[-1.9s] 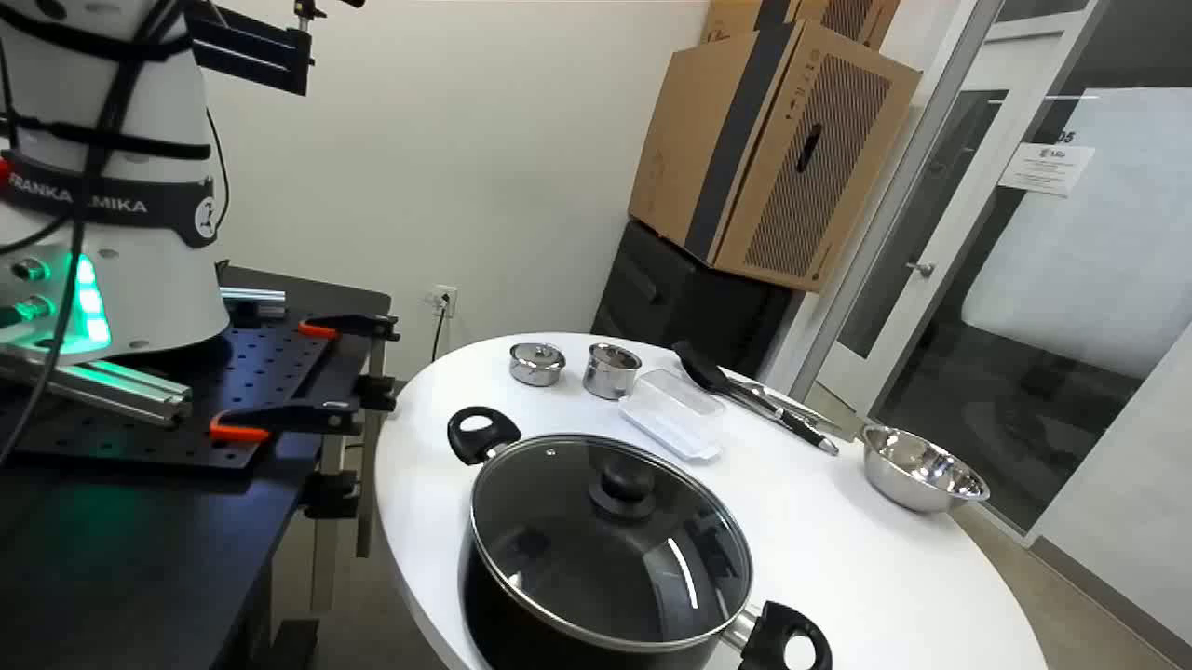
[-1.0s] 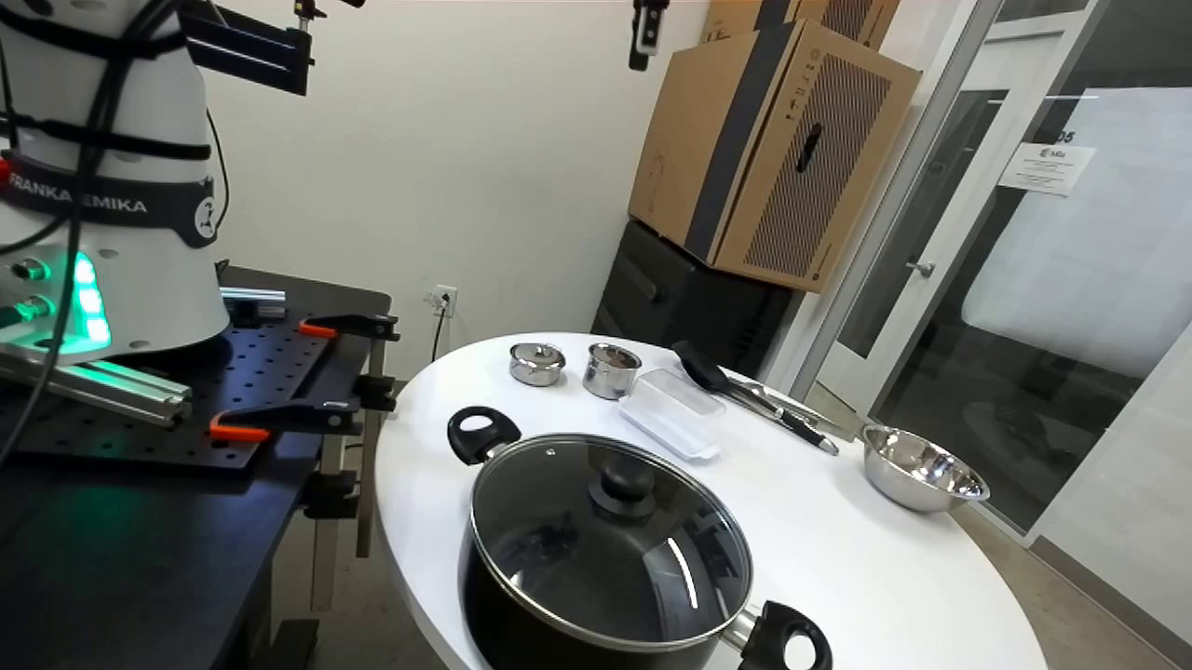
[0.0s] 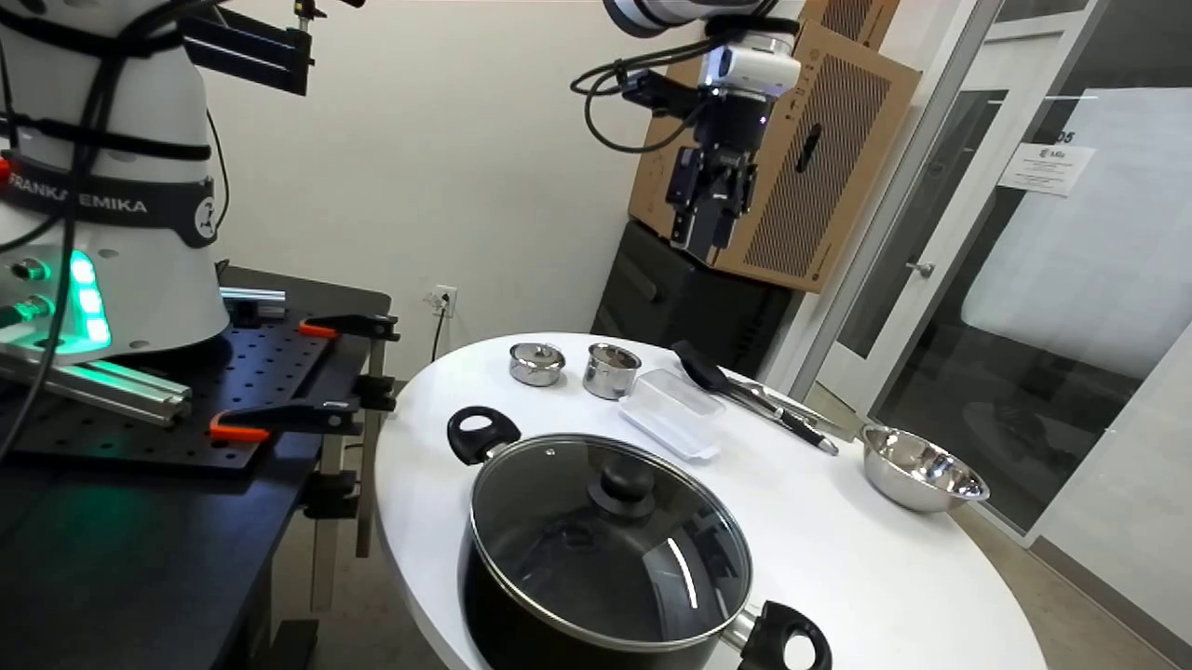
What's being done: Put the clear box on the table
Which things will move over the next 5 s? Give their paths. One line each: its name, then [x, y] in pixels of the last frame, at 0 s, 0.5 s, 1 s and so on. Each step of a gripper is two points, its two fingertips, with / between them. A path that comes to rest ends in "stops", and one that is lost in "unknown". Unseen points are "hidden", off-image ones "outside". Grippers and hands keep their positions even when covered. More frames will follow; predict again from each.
gripper: [683, 247]/[720, 246] [682, 261]/[721, 262] [666, 303]/[699, 301] [677, 345]/[706, 336] [702, 362]/[727, 350] [704, 362]/[729, 351] [737, 354]/[756, 341] [724, 360]/[737, 349] [710, 362]/[721, 353] [698, 367]/[710, 357] [688, 377]/[701, 367]

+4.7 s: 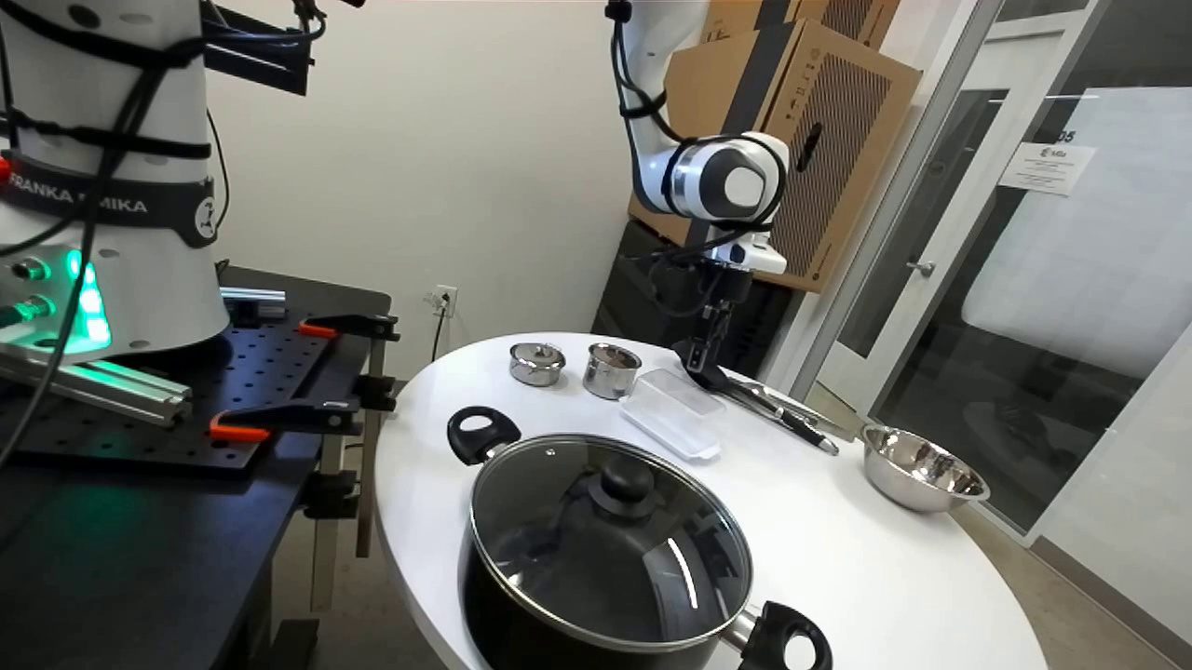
gripper: [695, 371]/[707, 361] [688, 376]/[701, 367] [686, 380]/[701, 370] [674, 384]/[693, 373] [666, 387]/[688, 377] stops

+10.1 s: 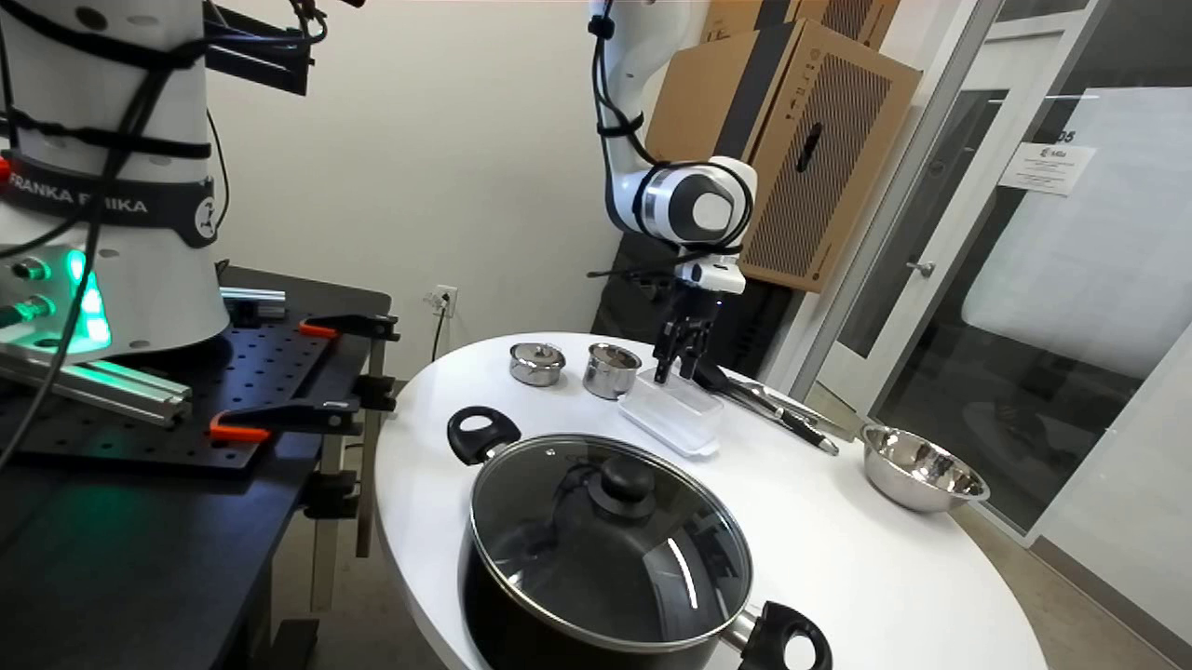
clear plastic box: [678, 396] [678, 396] [678, 396] [678, 396] [676, 396] [673, 398] [676, 390] [679, 382] [665, 378] [602, 383] [540, 389]
gripper: [661, 385]/[685, 378] [660, 386]/[683, 378] [660, 386]/[683, 378] [659, 386]/[682, 379] [657, 389]/[680, 382] [654, 395]/[676, 388] [658, 395]/[680, 389] [665, 386]/[685, 379] [657, 361]/[671, 352] [607, 357]/[612, 348] [527, 372]/[532, 364]

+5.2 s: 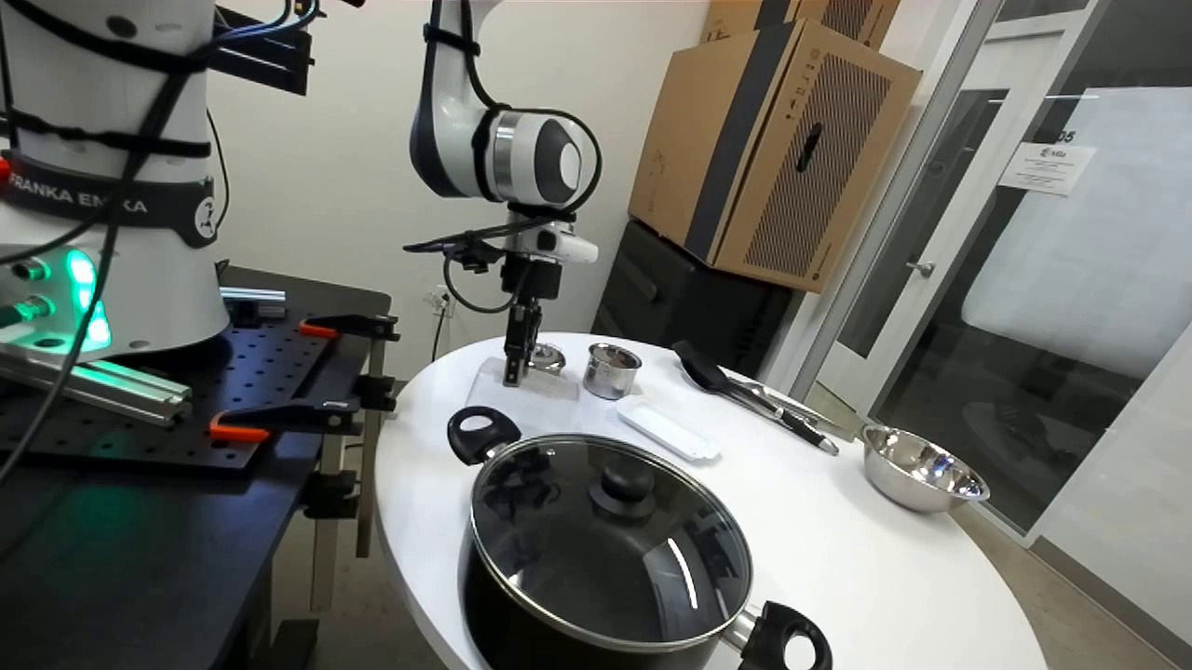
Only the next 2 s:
gripper: [514, 386]/[521, 376] [518, 403]/[531, 392] [513, 406]/[533, 391] [540, 374]/[561, 354] [554, 336]/[575, 314]

